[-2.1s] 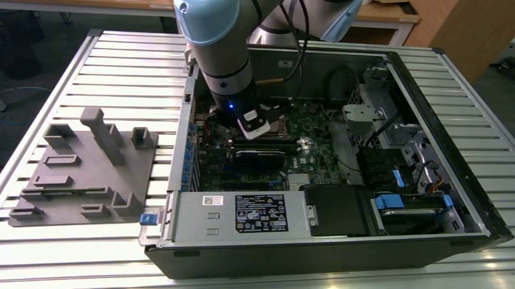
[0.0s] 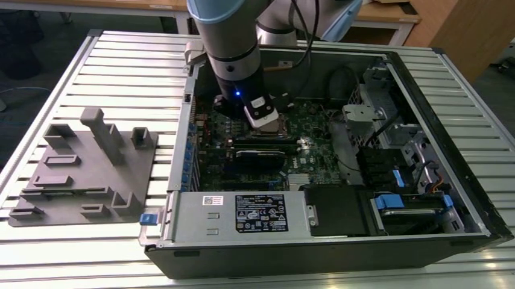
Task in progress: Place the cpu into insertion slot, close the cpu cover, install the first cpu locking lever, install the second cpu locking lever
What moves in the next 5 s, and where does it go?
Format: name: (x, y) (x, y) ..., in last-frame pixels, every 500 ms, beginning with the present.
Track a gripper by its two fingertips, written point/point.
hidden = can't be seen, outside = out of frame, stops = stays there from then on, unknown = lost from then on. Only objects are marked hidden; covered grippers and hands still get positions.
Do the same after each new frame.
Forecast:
gripper: (253, 126)/(253, 126) (259, 126)/(258, 126) (257, 126)/(257, 126) (253, 127)/(253, 127) (254, 127)/(254, 127) (257, 127)/(257, 127) (259, 127)/(258, 127) (259, 126)/(259, 126) (259, 126)/(259, 126) (264, 126)/(263, 126) (270, 124)/(269, 124)

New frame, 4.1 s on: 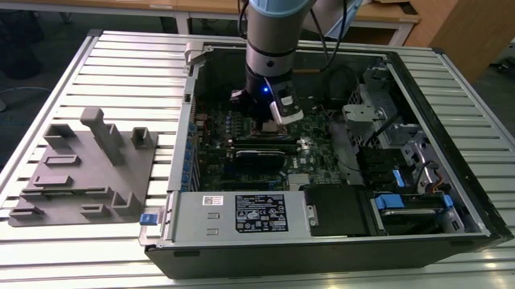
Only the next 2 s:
gripper: (259, 126)/(259, 126) (265, 126)/(265, 126) (270, 124)/(270, 124) stops

